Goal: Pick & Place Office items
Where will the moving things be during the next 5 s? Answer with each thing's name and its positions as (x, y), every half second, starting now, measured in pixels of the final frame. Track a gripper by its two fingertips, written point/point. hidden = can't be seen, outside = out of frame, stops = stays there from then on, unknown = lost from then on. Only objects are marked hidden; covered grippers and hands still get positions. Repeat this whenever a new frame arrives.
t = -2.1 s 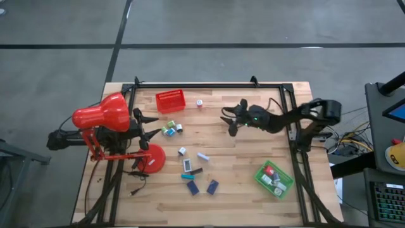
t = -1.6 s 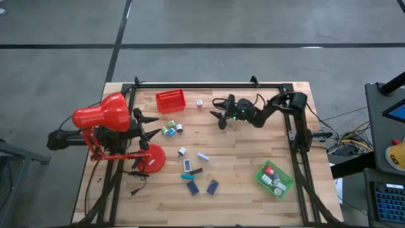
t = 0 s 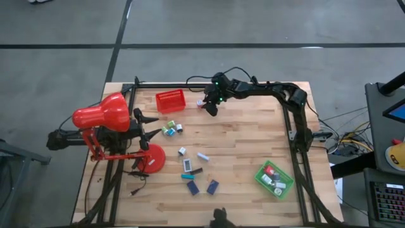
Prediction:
robot's right gripper: (201, 108)/(202, 103) (200, 106)/(201, 101) (199, 99)/(202, 95) (202, 105)/(205, 101) (202, 115)/(201, 112) (203, 116)/(201, 113) (206, 109)/(205, 103) (228, 102)/(231, 96) (243, 104)/(247, 98) stops

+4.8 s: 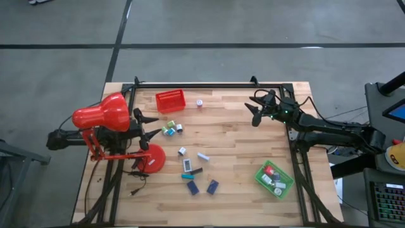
robot's left gripper: (159, 119)/(162, 129) (159, 119)/(162, 129) (157, 112)/(161, 122) (166, 101)/(172, 110) (184, 95)/(192, 101) (194, 100)/(202, 105) (195, 102)/(203, 106) (196, 101)/(203, 105) (197, 101)/(205, 106) (197, 101)/(204, 105) (202, 108)/(208, 113)

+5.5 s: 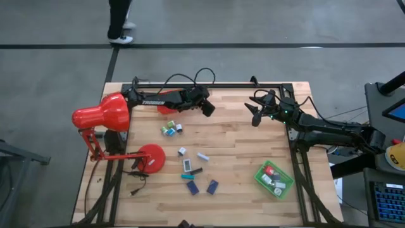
robot's left gripper: (201, 95)/(207, 101) (197, 99)/(204, 104) (198, 99)/(203, 103) (199, 101)/(202, 103) (200, 102)/(200, 103) (201, 105)/(201, 105) (205, 114)/(205, 114) (211, 134)/(211, 134) (214, 140)/(214, 140) (214, 139)/(214, 139) (210, 138)/(210, 138)

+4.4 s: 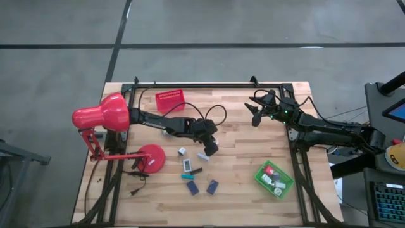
red desk lamp: (116, 130) (116, 130) (116, 130) (116, 130) (115, 131) (111, 132) (106, 134) stops
robot's left gripper: (214, 139)/(215, 139) (211, 138)/(211, 138) (209, 137)/(210, 137) (209, 137)/(210, 139) (209, 136)/(211, 141) (214, 127)/(216, 132) (212, 114)/(214, 120) (198, 113)/(199, 119) (189, 111)/(190, 116) (181, 113)/(182, 119) (169, 114)/(171, 120)

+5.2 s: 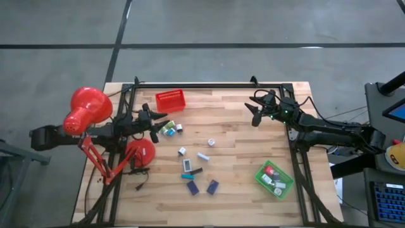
robot's right gripper: (245, 104)/(248, 98) (245, 104)/(248, 98) (245, 104)/(248, 98) (239, 114)/(241, 108) (229, 129)/(230, 122) (222, 140)/(223, 134) (215, 144)/(215, 137) (211, 144)/(212, 138) (210, 146)/(210, 140) (209, 146)/(209, 140) (209, 143)/(209, 137)

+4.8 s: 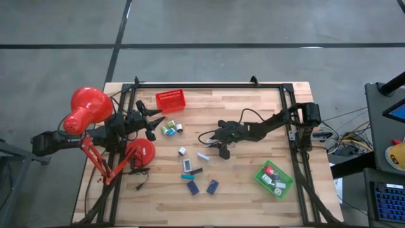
pink and white stamp: (210, 142) (215, 135) hidden hidden hidden hidden hidden hidden hidden hidden hidden
robot's right gripper: (209, 145)/(209, 140) (213, 137)/(214, 131) (234, 139)/(236, 134) (251, 152)/(254, 147) (270, 168)/(274, 164) (271, 177)/(275, 172) (270, 177)/(274, 173) (268, 176)/(275, 171) (268, 177)/(275, 170) (255, 149)/(262, 141) (242, 137)/(249, 129)

